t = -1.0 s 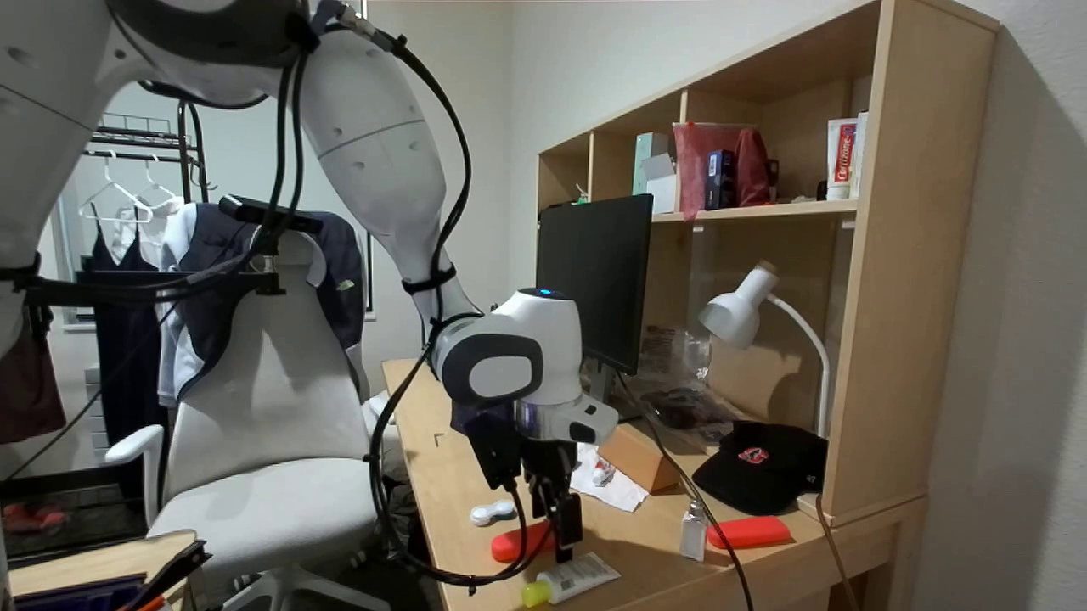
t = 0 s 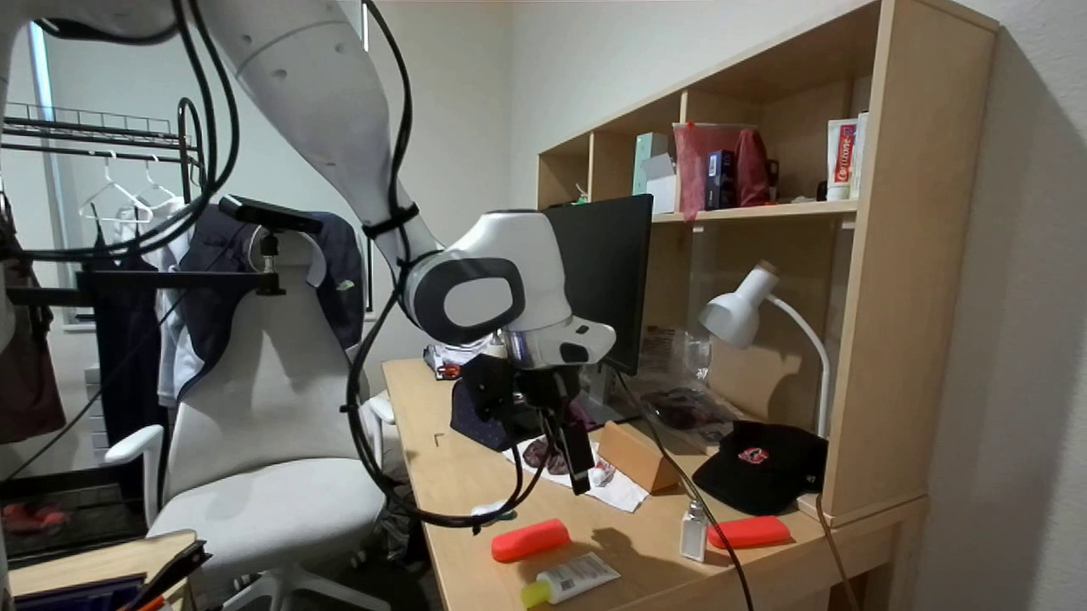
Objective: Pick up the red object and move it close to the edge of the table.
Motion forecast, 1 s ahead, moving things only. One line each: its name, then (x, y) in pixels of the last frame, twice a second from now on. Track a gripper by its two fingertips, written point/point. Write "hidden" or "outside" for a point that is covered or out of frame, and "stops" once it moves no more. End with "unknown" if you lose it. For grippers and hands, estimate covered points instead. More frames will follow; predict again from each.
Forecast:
gripper: (581, 490)/(559, 456) (578, 455)/(560, 425) (572, 439)/(555, 414)

